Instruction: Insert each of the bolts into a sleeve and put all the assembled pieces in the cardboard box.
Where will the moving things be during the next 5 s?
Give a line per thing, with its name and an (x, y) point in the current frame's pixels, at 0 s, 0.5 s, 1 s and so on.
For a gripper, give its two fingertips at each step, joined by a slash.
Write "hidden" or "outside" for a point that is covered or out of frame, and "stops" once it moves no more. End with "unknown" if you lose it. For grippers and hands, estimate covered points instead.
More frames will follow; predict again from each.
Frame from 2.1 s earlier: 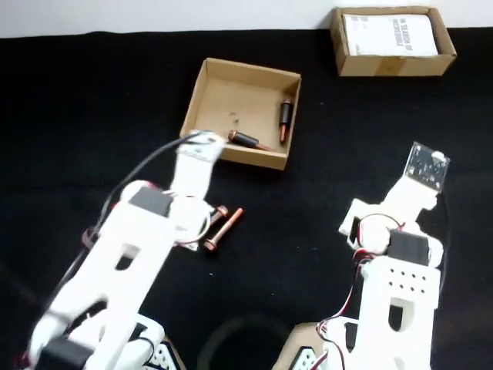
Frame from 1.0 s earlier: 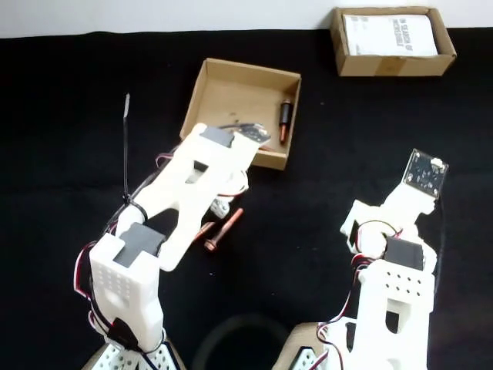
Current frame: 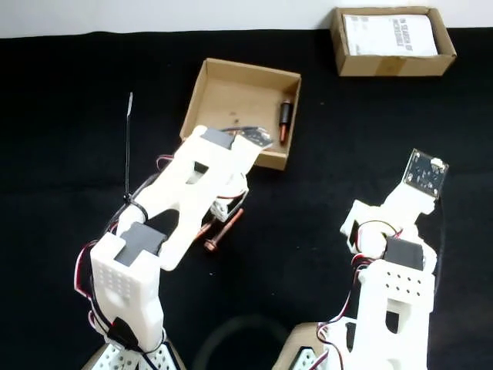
copper bolt: (208, 224) (208, 223) (208, 216) hidden (242, 163) (252, 149) (256, 151) (258, 153) (258, 158) (258, 173) (257, 187)
black sleeve: hidden hidden hidden (287, 210) (264, 200) (262, 188) hidden hidden hidden hidden (258, 190)
left gripper: (207, 209)/(226, 220) (211, 210)/(221, 217) (213, 193)/(222, 199) (220, 156)/(232, 162) (234, 156)/(251, 164) (243, 140)/(261, 149) (247, 141)/(264, 149) (250, 141)/(267, 150) (249, 148)/(266, 156) (249, 166)/(265, 173) (248, 183)/(264, 190)
right gripper: (359, 220)/(373, 225) (358, 220)/(372, 225) (338, 218)/(352, 221) (279, 214)/(294, 212) (254, 198)/(272, 194) (252, 188)/(268, 181) stops

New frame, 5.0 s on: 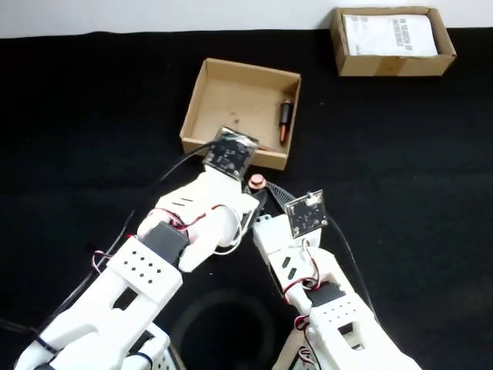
copper bolt: (257, 187) (290, 156) (274, 94) hidden hidden hidden (264, 136) stops
black sleeve: (258, 190) (290, 157) hidden hidden hidden hidden (261, 133) stops
left gripper: (248, 183)/(264, 190) (213, 194)/(224, 200) (183, 193)/(190, 196) (173, 193)/(180, 194) (173, 193)/(179, 193) (160, 193)/(167, 194) (115, 199)/(122, 199) (102, 201)/(108, 201) stops
right gripper: (251, 189)/(267, 183) (278, 154)/(299, 154) (267, 99)/(282, 95) (253, 123)/(266, 116) (252, 135)/(267, 125) (229, 129)/(244, 118) (194, 160)/(206, 145) (197, 216)/(202, 198) (202, 225)/(202, 203) (197, 222)/(197, 199) (196, 220)/(194, 202)

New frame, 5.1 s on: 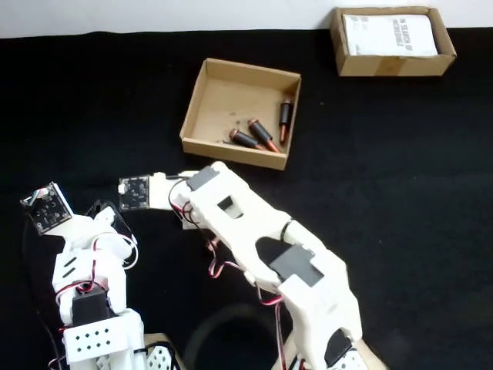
copper bolt: (224, 230) (224, 230) (224, 230) (224, 230) (224, 230) hidden hidden hidden hidden (204, 197) (204, 197)
black sleeve: hidden hidden hidden (194, 92) (230, 150) (277, 192) (314, 226) (316, 226) (315, 223) (310, 221) (308, 228)
left gripper: (99, 201)/(106, 201) (97, 199)/(104, 199) (96, 197)/(102, 197) (110, 200)/(117, 200) (167, 231)/(176, 233) (198, 233)/(212, 236) (224, 235)/(241, 239) (220, 230)/(239, 235) (196, 211)/(215, 209) (183, 198)/(203, 192) (194, 202)/(215, 192)
right gripper: (196, 219)/(193, 203) (195, 213)/(193, 198) (184, 177)/(188, 162) (193, 107)/(207, 96) (226, 163)/(242, 154) (271, 204)/(286, 199) (307, 236)/(322, 234) (309, 236)/(324, 234) (308, 233)/(324, 232) (304, 232)/(320, 230) (301, 239)/(317, 236)

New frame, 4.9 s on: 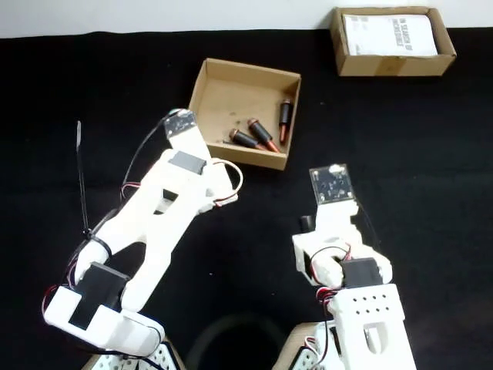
copper bolt: (204, 197) (204, 197) (204, 197) (204, 198) (202, 201) (202, 197) (208, 180) (213, 164) (225, 145) (250, 129) (269, 132)
black sleeve: (308, 227) (306, 232) (305, 229) (306, 232) (305, 234) (301, 228) (290, 213) (280, 198) (273, 188) stops
left gripper: (195, 203)/(216, 196) (190, 200)/(210, 177) (178, 206)/(193, 187) (181, 205)/(191, 190) (184, 202)/(192, 190) (189, 190)/(197, 182) (197, 169)/(207, 164) (205, 148)/(217, 146) (218, 129)/(232, 130) (240, 117)/(256, 119) (258, 120)/(274, 123)
right gripper: (302, 238)/(317, 235) (300, 243)/(315, 240) (299, 240)/(314, 237) (299, 242)/(314, 239) (299, 243)/(314, 240) (294, 236)/(310, 233) (282, 220)/(299, 217) (271, 204)/(288, 201) (263, 192)/(282, 189) stops

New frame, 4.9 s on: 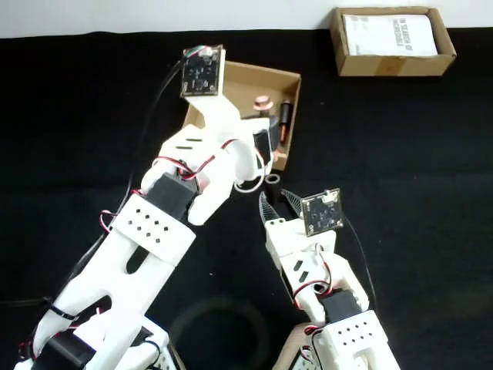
copper bolt: (268, 128) (270, 141) (272, 159) (275, 186) (277, 199) (271, 167) hidden hidden hidden hidden (234, 129)
black sleeve: (273, 189) (273, 189) (273, 191) (274, 197) (275, 197) hidden hidden hidden hidden hidden (229, 124)
copper bolt with black sleeve: hidden hidden (249, 142) (249, 142) (249, 142) (249, 142) (249, 142) hidden hidden hidden (259, 136)
left gripper: (257, 116)/(273, 118) (260, 134)/(277, 136) (256, 157)/(277, 162) (240, 190)/(271, 208) (212, 205)/(243, 224) (171, 194)/(183, 197) (161, 202)/(168, 203) (153, 202)/(160, 202) (150, 203)/(157, 203) (153, 207)/(160, 207) (156, 210)/(163, 210)
right gripper: (263, 193)/(281, 190) (263, 193)/(281, 190) (262, 193)/(280, 190) (261, 194)/(278, 190) (259, 191)/(277, 187) (254, 167)/(271, 161) (245, 134)/(258, 124) (239, 132)/(247, 120) (238, 136)/(244, 122) (238, 138)/(243, 118) (253, 133)/(262, 114)

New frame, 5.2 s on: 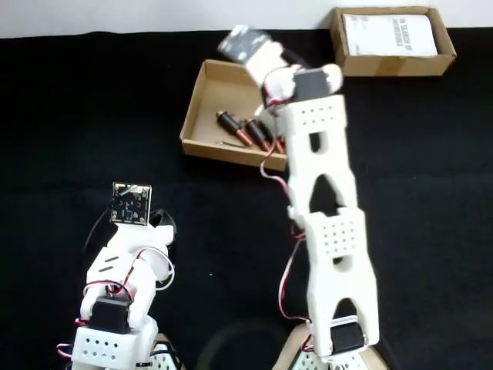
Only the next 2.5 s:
left gripper: (156, 210)/(163, 210) (151, 209)/(158, 209) (142, 226)/(149, 226) (132, 243)/(140, 243) (131, 259)/(138, 259) (131, 263)/(139, 263)
right gripper: (267, 128)/(278, 112) (293, 143)/(310, 133) (306, 193)/(321, 188) (319, 244)/(332, 244) (321, 270)/(331, 271) (324, 275)/(332, 276)

